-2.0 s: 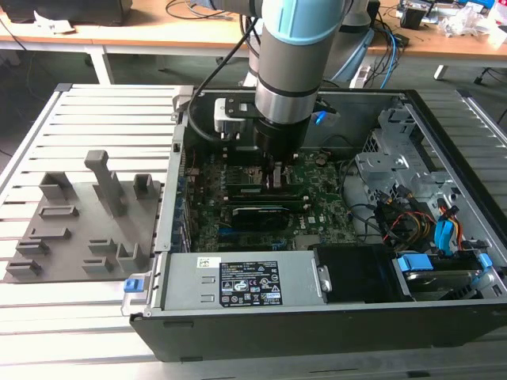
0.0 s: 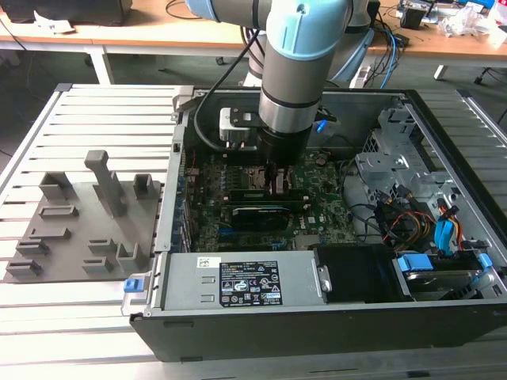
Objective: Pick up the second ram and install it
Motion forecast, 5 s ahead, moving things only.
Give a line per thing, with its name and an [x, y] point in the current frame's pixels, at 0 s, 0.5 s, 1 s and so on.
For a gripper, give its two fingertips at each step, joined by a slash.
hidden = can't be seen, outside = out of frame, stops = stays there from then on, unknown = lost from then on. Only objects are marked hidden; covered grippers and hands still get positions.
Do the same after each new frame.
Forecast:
gripper: [269, 202]/[269, 203] [269, 202]/[269, 204] [269, 203]/[269, 204] [270, 203]/[270, 205] [270, 202]/[270, 204] [270, 203]/[270, 205] [269, 203]/[270, 205] [269, 204]/[270, 206] [269, 204]/[270, 207] [270, 194]/[270, 200] [271, 188]/[271, 188]

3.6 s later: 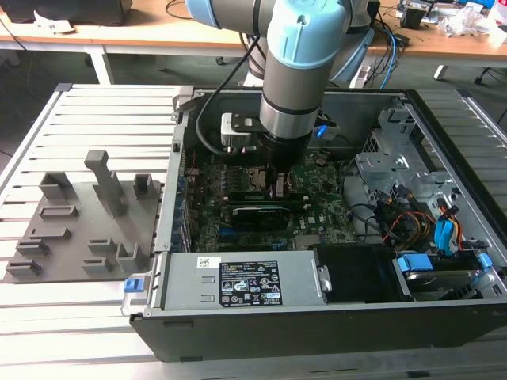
gripper: [269, 205]/[269, 206] [269, 203]/[270, 208] [270, 191]/[271, 196] [271, 188]/[271, 188] [271, 188]/[271, 188] [292, 189]/[292, 190] [296, 197]/[296, 197] [296, 198]/[296, 198] [279, 197]/[279, 197] [261, 198]/[261, 198] [254, 200]/[254, 200]

